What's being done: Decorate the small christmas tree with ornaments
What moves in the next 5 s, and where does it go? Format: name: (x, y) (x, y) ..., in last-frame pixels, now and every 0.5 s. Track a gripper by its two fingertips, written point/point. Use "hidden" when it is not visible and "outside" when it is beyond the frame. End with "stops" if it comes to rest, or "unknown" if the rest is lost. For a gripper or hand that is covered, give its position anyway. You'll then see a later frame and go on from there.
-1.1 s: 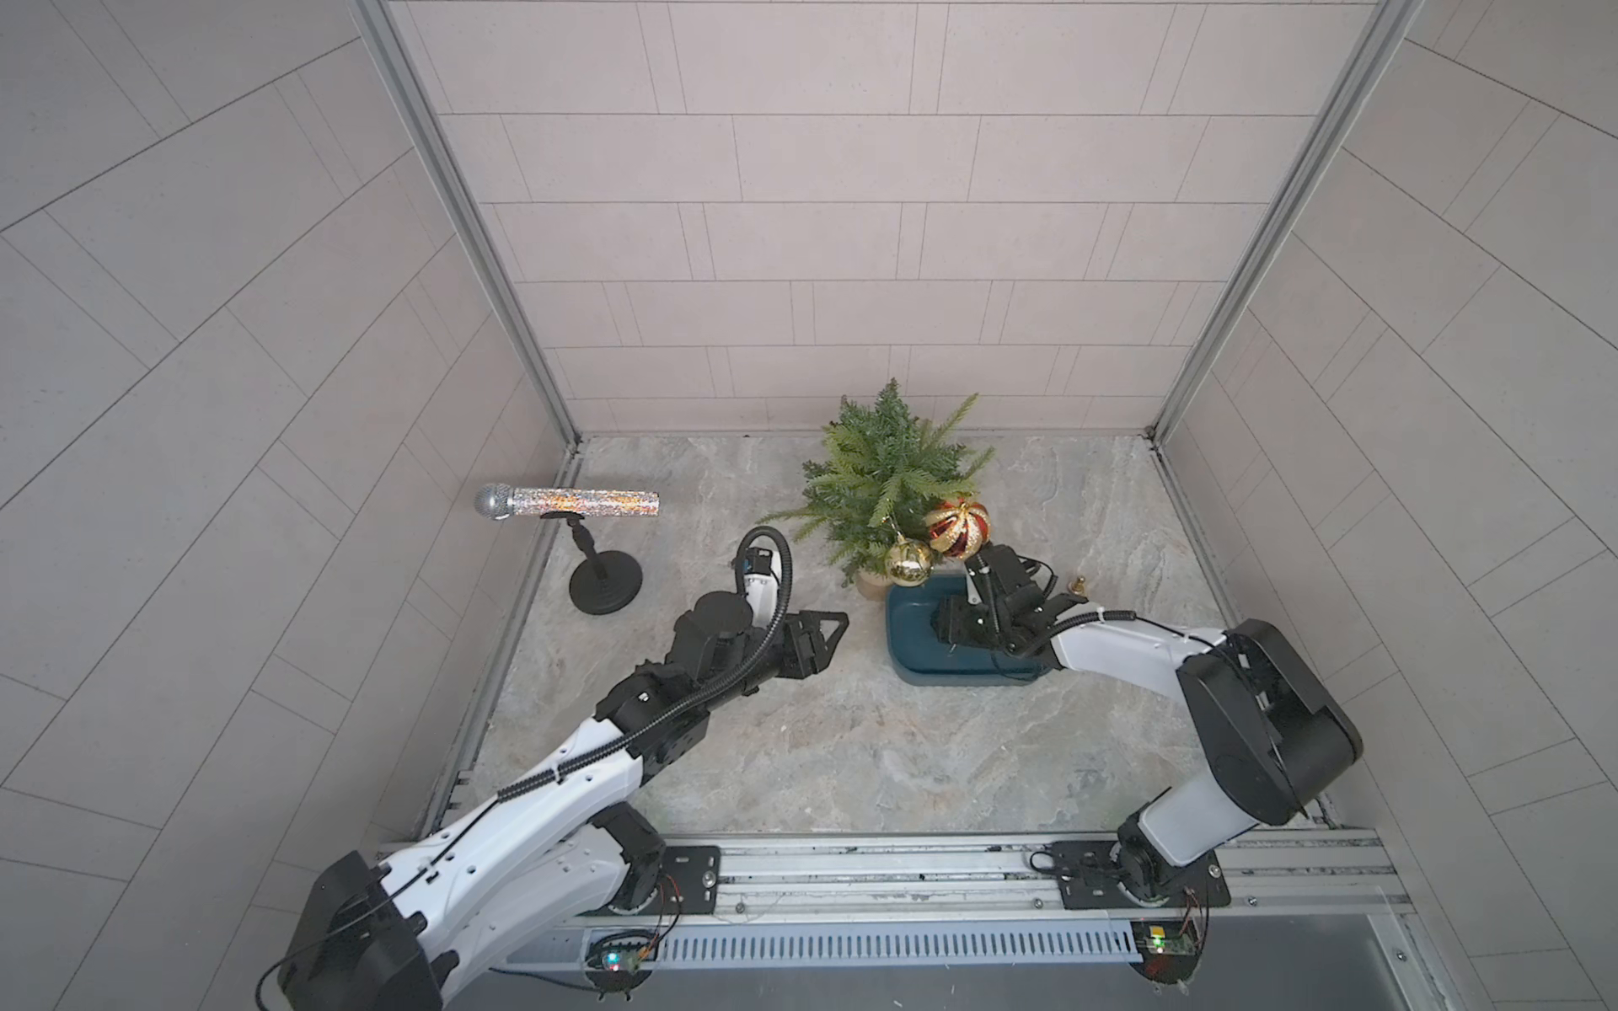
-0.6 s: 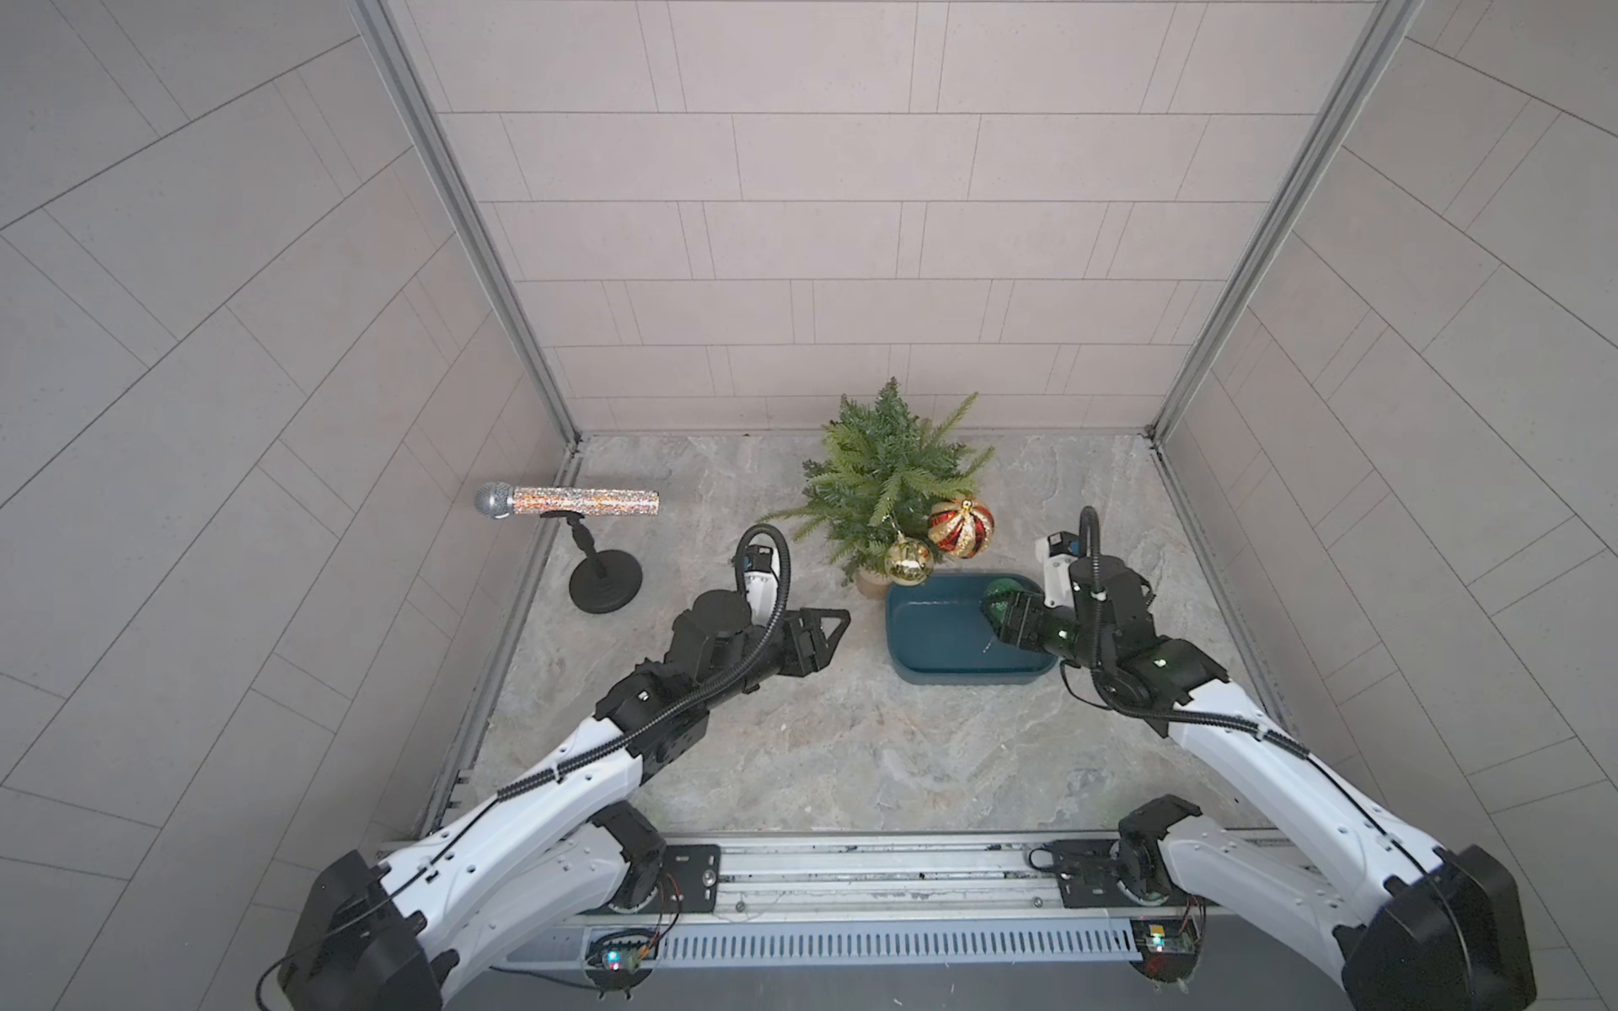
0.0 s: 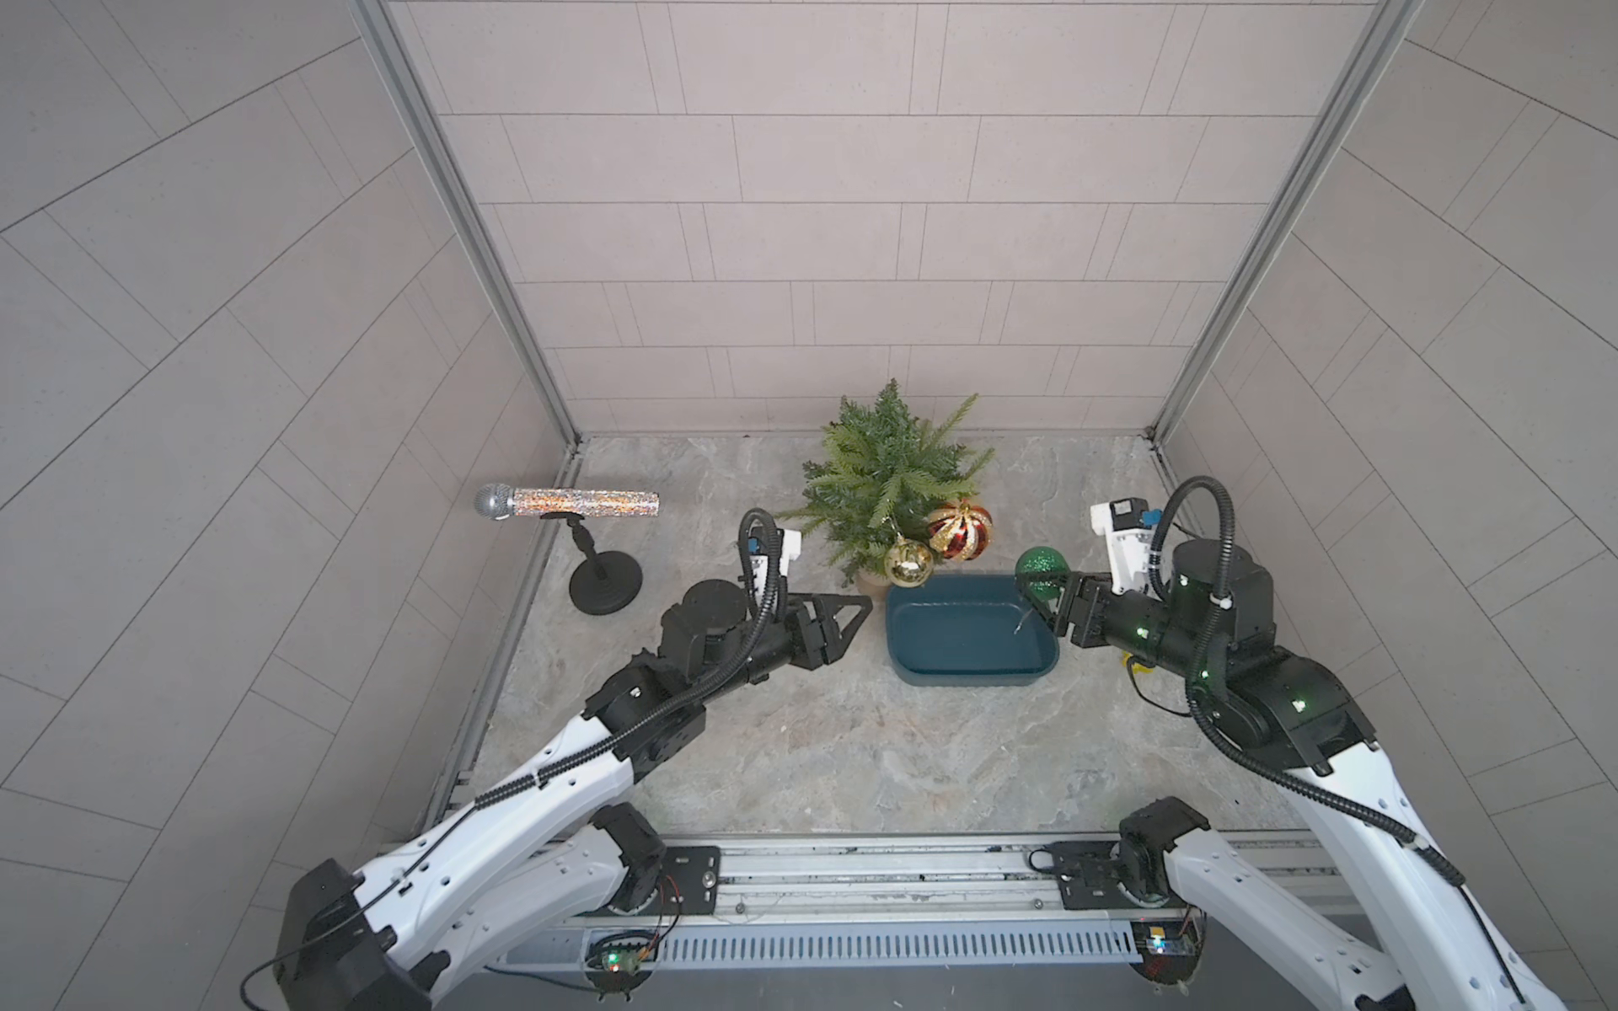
green glitter ball ornament: (1042, 574) (1042, 490) (999, 387) (915, 364) (909, 372) (922, 378) (929, 383) (941, 390) (947, 396) (952, 404) (957, 414)
left gripper: (872, 599)/(872, 604) (890, 541)/(890, 546) (905, 490)/(905, 495) (875, 460)/(875, 465) (866, 460)/(866, 465) (871, 456)/(871, 464) (877, 451)/(877, 458) (886, 437)/(886, 444) (901, 433)/(901, 438) (908, 427)/(908, 432) (912, 426)/(912, 431)
right gripper: (1024, 584)/(1034, 576) (1016, 503)/(1026, 493) (971, 392)/(983, 387) (898, 372)/(908, 364) (891, 376)/(901, 370) (899, 382)/(909, 375) (904, 386)/(914, 379) (918, 390)/(928, 382) (929, 396)/(939, 388) (934, 404)/(944, 397) (939, 414)/(949, 407)

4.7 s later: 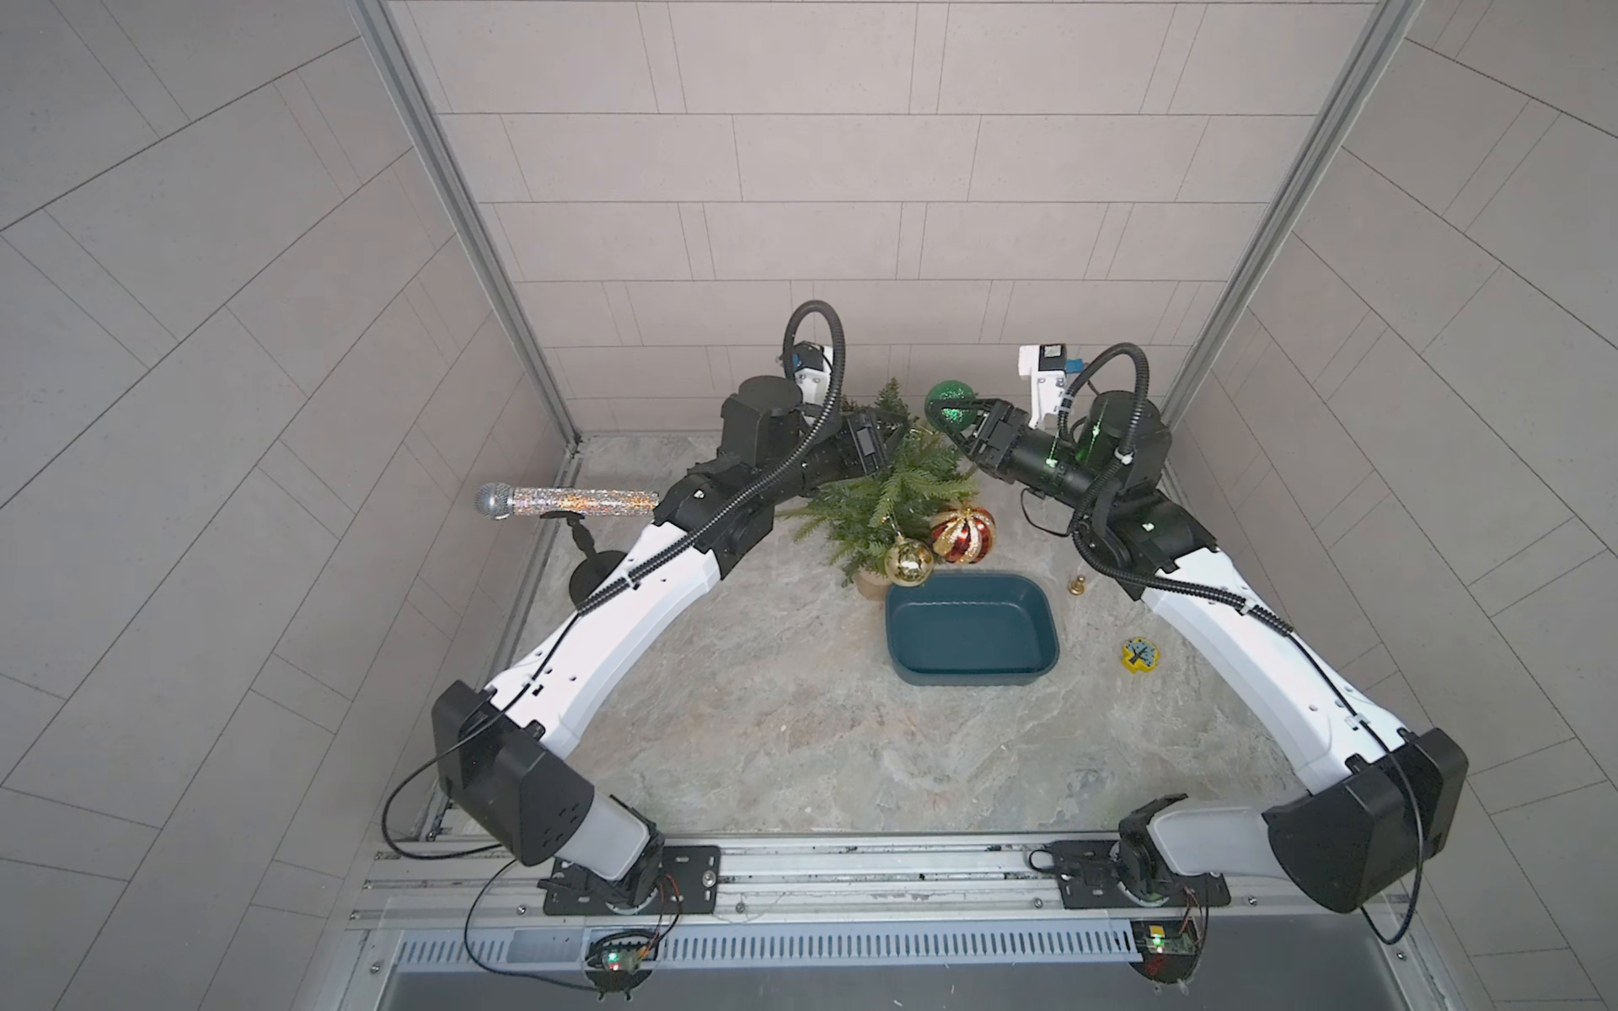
green glitter ball ornament: (953, 407) (958, 419) (958, 451) (958, 470) stops
left gripper: (910, 425)/(910, 430) (912, 427)/(912, 432) (909, 425)/(909, 432) (899, 426)/(899, 435) (879, 450)/(879, 468) (852, 508)/(852, 526) (796, 551)/(800, 567) (732, 535)/(742, 564) (682, 538)/(710, 548) (654, 558)/(702, 561) (655, 564)/(709, 570)
right gripper: (935, 407)/(946, 399) (941, 417)/(951, 410) (957, 421)/(964, 413) (991, 426)/(996, 419) (1010, 469)/(1015, 461) (1013, 538)/(1017, 532) (1042, 567)/(1045, 558) (1082, 557)/(1096, 538) (1085, 558)/(1133, 546) (1083, 553)/(1153, 563) (1077, 569)/(1149, 586)

